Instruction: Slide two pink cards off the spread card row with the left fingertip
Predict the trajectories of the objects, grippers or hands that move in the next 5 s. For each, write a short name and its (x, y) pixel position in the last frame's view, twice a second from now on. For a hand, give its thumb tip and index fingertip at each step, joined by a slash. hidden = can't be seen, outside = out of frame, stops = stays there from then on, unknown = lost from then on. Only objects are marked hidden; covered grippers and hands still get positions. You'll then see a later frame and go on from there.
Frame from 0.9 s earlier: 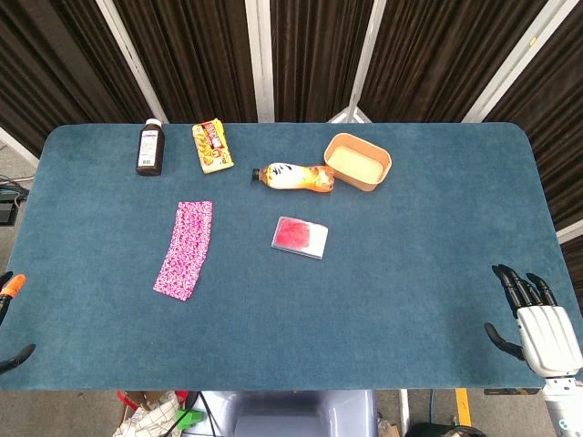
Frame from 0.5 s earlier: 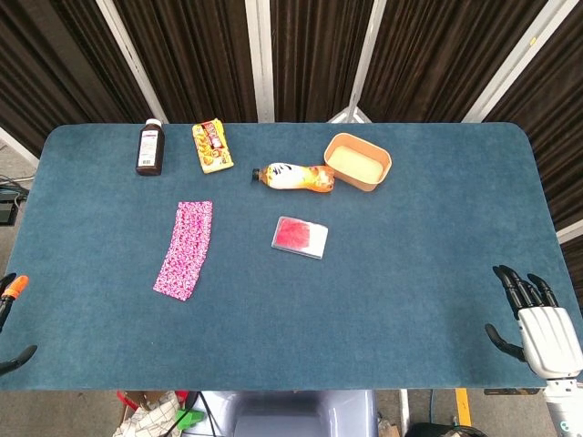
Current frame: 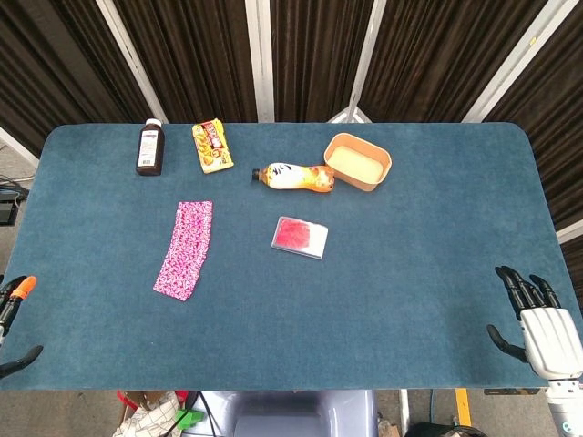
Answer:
pink patterned card: (174, 286) (174, 286) (174, 286) (174, 286) (174, 286) (174, 286) (173, 290) (164, 298) (157, 310) (148, 325) (145, 328)
left robot hand: (41, 347)/(34, 279) (71, 331)/(77, 273) (108, 313)/(131, 274) (128, 315)/(149, 281) (144, 309)/(163, 278) (156, 308)/(175, 280) (155, 314)/(175, 285) (148, 322)/(166, 293) (141, 335)/(159, 305) (132, 349)/(150, 319) (133, 347)/(153, 312)
right robot hand: (489, 326)/(496, 268) (490, 326)/(498, 268) (493, 325)/(502, 267) (497, 324)/(508, 265) (500, 323)/(511, 265) (502, 322)/(515, 264) (504, 322)/(518, 264) stops

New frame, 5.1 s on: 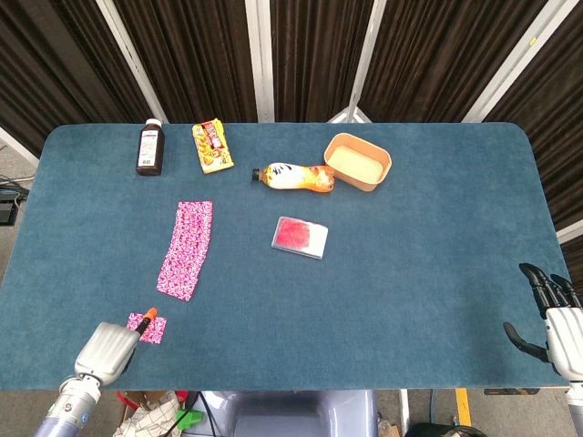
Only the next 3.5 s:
pink patterned card: (177, 286) (177, 286) (177, 286) (174, 287) (159, 287) (138, 289) (126, 291) (124, 291)
left robot hand: (134, 346)/(154, 310) (147, 313)/(166, 280) (168, 305)/(187, 278) (164, 307)/(183, 279) (148, 310)/(166, 279) (126, 314)/(144, 281) (95, 315)/(111, 281) (81, 316)/(92, 267)

